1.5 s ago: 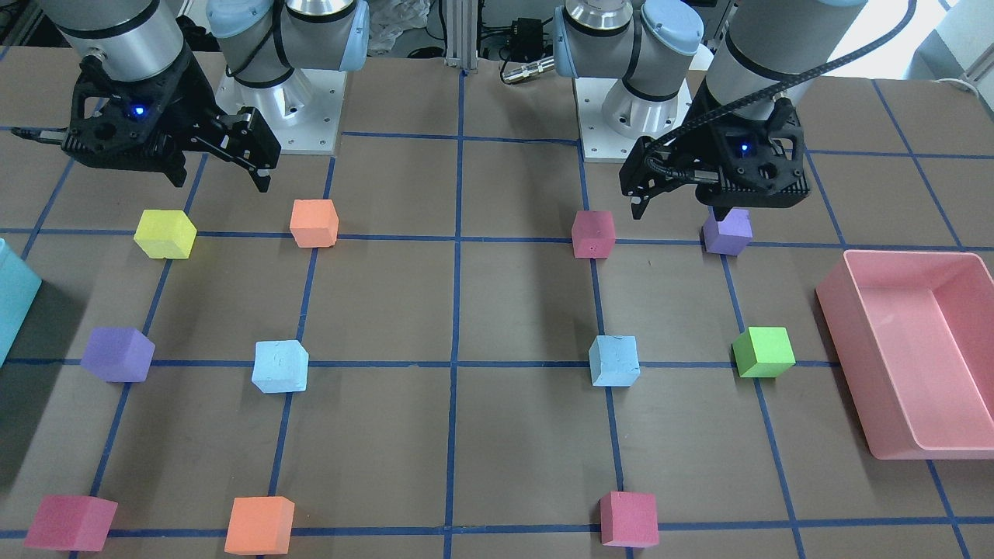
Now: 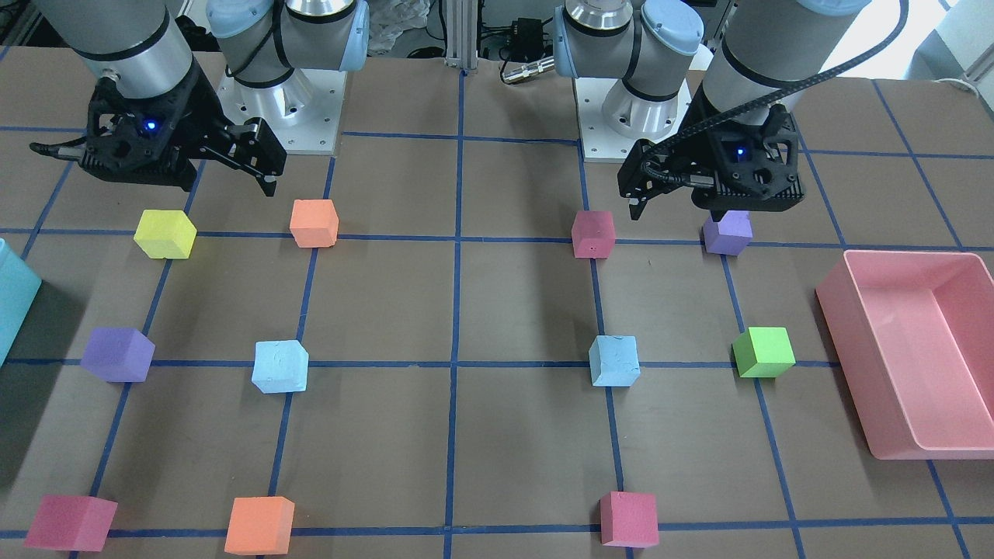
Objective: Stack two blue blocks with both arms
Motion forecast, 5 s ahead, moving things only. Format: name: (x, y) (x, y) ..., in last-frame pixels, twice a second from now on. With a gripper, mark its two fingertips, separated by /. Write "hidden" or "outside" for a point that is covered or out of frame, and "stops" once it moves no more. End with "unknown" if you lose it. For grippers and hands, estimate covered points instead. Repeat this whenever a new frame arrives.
light blue block: (280, 366) (280, 366) (280, 366) (280, 366) (286, 366) (322, 362) (357, 359) hidden (450, 297) stops
light blue block: (613, 360) (613, 360) (613, 360) (613, 360) (613, 360) (613, 360) (613, 360) (613, 365) (616, 355) (617, 324) (614, 283)
robot's left gripper: (707, 216)/(634, 214) (696, 232)/(626, 230) (655, 321)/(591, 317) (636, 345)/(579, 341) (649, 353)/(593, 353) (634, 356)/(580, 355) (635, 352)/(582, 352) (624, 358)/(592, 358) (630, 356)/(596, 356) (639, 302)/(603, 302) (632, 270)/(595, 270)
robot's right gripper: (272, 193)/(198, 188) (279, 251)/(209, 248) (290, 327)/(224, 326) (300, 359)/(238, 360) (310, 363)/(252, 364) (300, 374)/(266, 374) (373, 358)/(338, 356) (460, 317)/(429, 315) (467, 299)/(438, 298) (476, 296)/(432, 294) (479, 300)/(424, 297)

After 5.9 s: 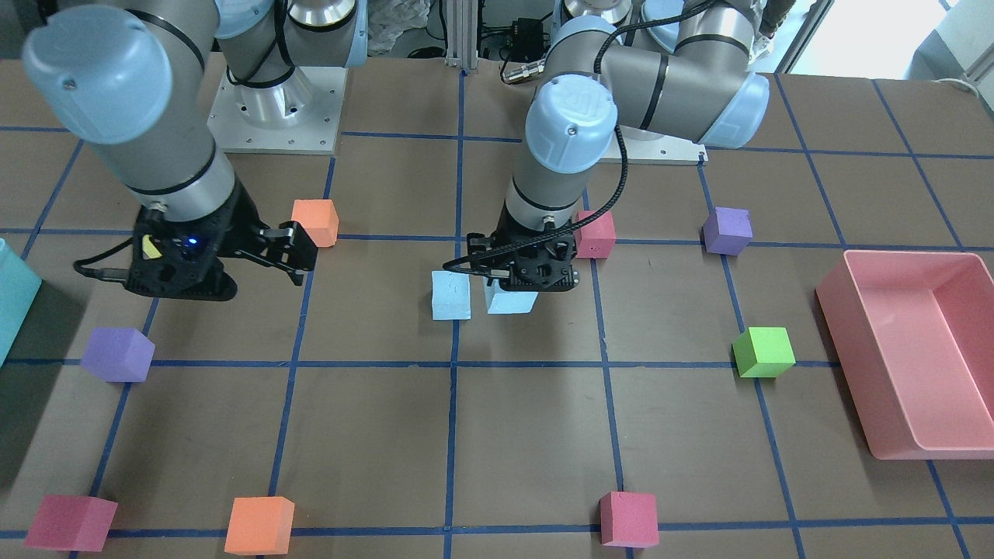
light blue block: (511, 289) (479, 282) (450, 275) stops
robot's left gripper: (526, 279)/(492, 279) (475, 276)/(440, 277) (467, 274)/(433, 274) (469, 270)/(436, 271) (466, 272)/(433, 272) (469, 271)/(430, 271) (491, 271)/(436, 272) (615, 262)/(546, 261) (730, 234)/(656, 234) (744, 227)/(668, 228) (736, 225)/(661, 226)
robot's right gripper: (302, 278)/(228, 274) (255, 235)/(176, 229) (258, 208)/(178, 203) (258, 199)/(177, 194) stops

